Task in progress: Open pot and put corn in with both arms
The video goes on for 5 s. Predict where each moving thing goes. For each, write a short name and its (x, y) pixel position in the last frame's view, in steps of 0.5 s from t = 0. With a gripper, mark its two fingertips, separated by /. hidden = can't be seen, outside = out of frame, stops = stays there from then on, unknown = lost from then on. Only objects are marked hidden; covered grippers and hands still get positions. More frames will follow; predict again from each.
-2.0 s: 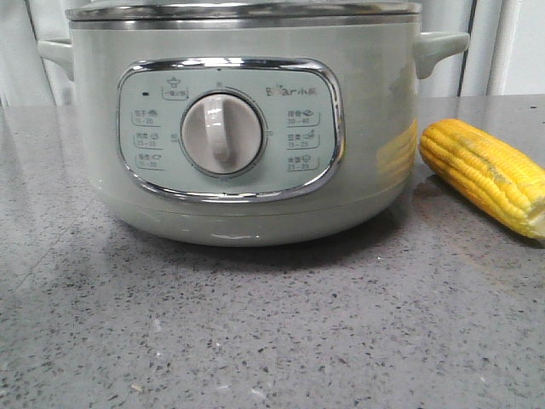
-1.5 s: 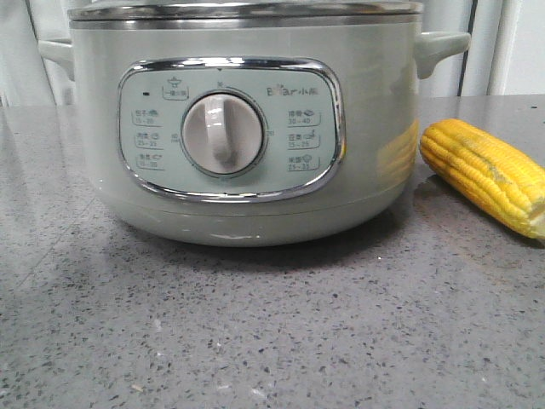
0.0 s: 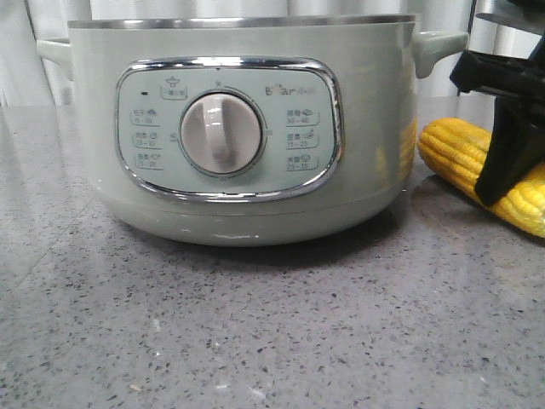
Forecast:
glass pot lid: hidden hidden hidden (13, 129) (18, 181) (23, 186) (26, 193) (28, 198) (31, 205) stops
yellow corn cob: (487, 176) (494, 160) hidden hidden hidden hidden (311, 5) (301, 7) hidden hidden hidden
right gripper: (485, 202)/(530, 181) (505, 190)/(543, 169) outside outside outside outside outside (268, 5)/(318, 11) (260, 1)/(325, 19) outside outside

